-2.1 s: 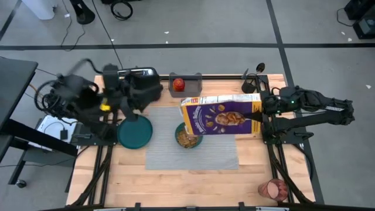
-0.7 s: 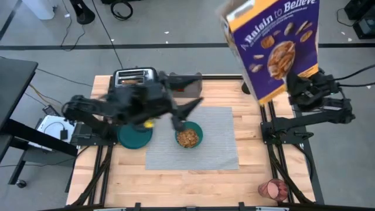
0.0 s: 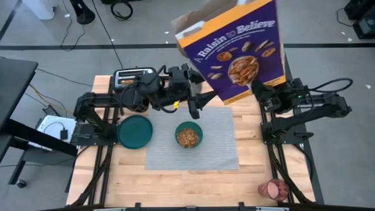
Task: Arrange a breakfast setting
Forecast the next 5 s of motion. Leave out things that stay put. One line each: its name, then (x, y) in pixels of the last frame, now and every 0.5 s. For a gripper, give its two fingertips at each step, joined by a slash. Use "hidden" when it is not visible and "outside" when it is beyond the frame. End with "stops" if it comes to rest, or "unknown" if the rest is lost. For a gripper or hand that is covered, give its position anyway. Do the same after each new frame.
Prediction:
purple cereal box: (233, 47) (217, 49) (194, 66) (183, 133) (173, 157) (166, 163) (154, 169) (145, 172) (132, 177) (127, 178) (125, 174)
robot's left gripper: (215, 73)/(220, 88) (213, 66)/(218, 79) (182, 79)/(183, 87) (166, 139)/(166, 141) (159, 162)/(158, 164) (154, 168)/(154, 169) (152, 167)/(147, 176) (140, 161)/(132, 171) (128, 171)/(127, 172) (127, 170)/(122, 175) (123, 163)/(114, 171)
robot's right gripper: (253, 80)/(248, 70) (237, 84)/(235, 72) (239, 89)/(240, 69) (234, 87)/(238, 71) (222, 90)/(232, 76) (224, 82)/(238, 70) (225, 79)/(239, 69) (226, 78)/(240, 68) (226, 75)/(241, 67) (228, 74)/(243, 67) (229, 72)/(245, 66)

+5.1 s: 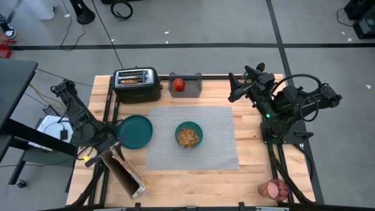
teal plate: (135, 132) (135, 132) (135, 132) (135, 132) (135, 132) (135, 132) (135, 132) (135, 132) (138, 131) (142, 130) (147, 139)
robot's left gripper: (125, 162)/(115, 171) (119, 159)/(107, 169) (113, 155)/(99, 165) (114, 127)/(104, 142) (134, 103)/(136, 115) (165, 103)/(169, 111) (154, 118)/(161, 124) (148, 136)/(157, 140) (146, 138)/(150, 140) (150, 141)/(150, 141) (147, 154)/(147, 154)
robot's right gripper: (229, 72)/(245, 65) (229, 70)/(244, 64) (228, 70)/(243, 64) (225, 71)/(240, 63) (209, 79)/(223, 66) (202, 101)/(212, 85) (225, 99)/(232, 85) (239, 91)/(245, 75) (239, 92)/(245, 76) (240, 89)/(247, 73) (241, 86)/(250, 71)

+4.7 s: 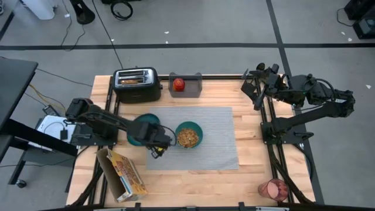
teal plate: (144, 130) (151, 145) (165, 153) (174, 152) (172, 152) (170, 154) (170, 154) (169, 155) (169, 154) stops
teal bowl of cereal: (189, 135) (189, 135) (190, 134) (195, 130) stops
robot's left gripper: (150, 142)/(151, 142) (145, 160)/(145, 161) (154, 166)/(153, 166) (161, 163)/(161, 164) (159, 166)/(159, 167) (158, 165)/(156, 168) (155, 161)/(153, 165) (166, 153)/(167, 157) (159, 149)/(160, 153) (157, 145)/(158, 149) (177, 139)/(179, 143)
robot's right gripper: (240, 88)/(248, 72) (241, 85)/(250, 70) (242, 84)/(251, 69) (241, 85)/(250, 70) (239, 90)/(246, 75) (229, 117)/(232, 101) (233, 127)/(234, 112) (242, 131)/(244, 117) (241, 132)/(243, 117) (243, 135)/(243, 120) (264, 162)/(263, 147)

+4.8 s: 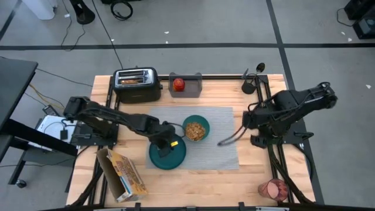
translucent red cup: (273, 190) (273, 190) (273, 190) (273, 190) (271, 188) (261, 169) (248, 140) (235, 115) (227, 107) (222, 107) (220, 105)
robot's left gripper: (164, 143)/(166, 147) (194, 144)/(194, 148) (195, 145)/(196, 149) (167, 120)/(169, 123) (158, 116)/(161, 118) (150, 120)/(153, 122) (150, 124)/(154, 126) (151, 123)/(154, 126) (152, 124)/(155, 127) (151, 127)/(154, 130) (149, 126)/(151, 129)
robot's right gripper: (252, 144)/(253, 130) (279, 174)/(276, 157) (277, 189)/(273, 172) (271, 186)/(269, 177) (272, 182)/(272, 182) (269, 164)/(269, 164) (251, 130)/(251, 130) (238, 104)/(238, 104) (224, 101)/(224, 101) (223, 100)/(223, 100) (222, 98)/(222, 97)

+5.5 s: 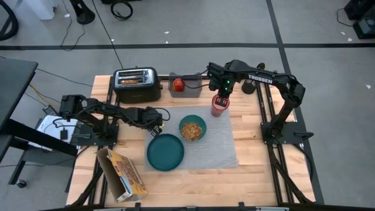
robot's left gripper: (150, 122)/(153, 124) (151, 120)/(154, 123) (156, 117)/(158, 120) (164, 106)/(167, 109) (167, 100)/(170, 103) (165, 101)/(168, 104) (163, 102)/(166, 105) (163, 102)/(166, 105) (163, 102)/(166, 105) (162, 102)/(164, 105) (160, 96)/(163, 99)

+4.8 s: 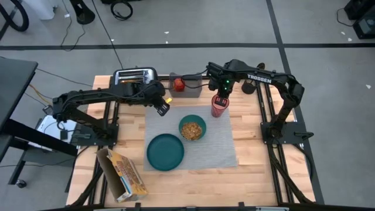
robot's left gripper: (160, 98)/(163, 101) (162, 94)/(165, 97) (162, 91)/(165, 94) (166, 94)/(169, 97) (170, 101)/(172, 105) (171, 97)/(174, 100) (170, 83)/(173, 86) (177, 88)/(178, 92) (175, 86)/(175, 90) stops
robot's right gripper: (221, 98)/(221, 98) (221, 99)/(221, 98) (223, 101)/(224, 96) (236, 82)/(242, 77) (257, 69)/(266, 69) (259, 75)/(266, 79) (256, 74)/(261, 78) (251, 74)/(257, 74) (246, 70)/(251, 66) (257, 63)/(263, 60) (258, 68)/(265, 66)

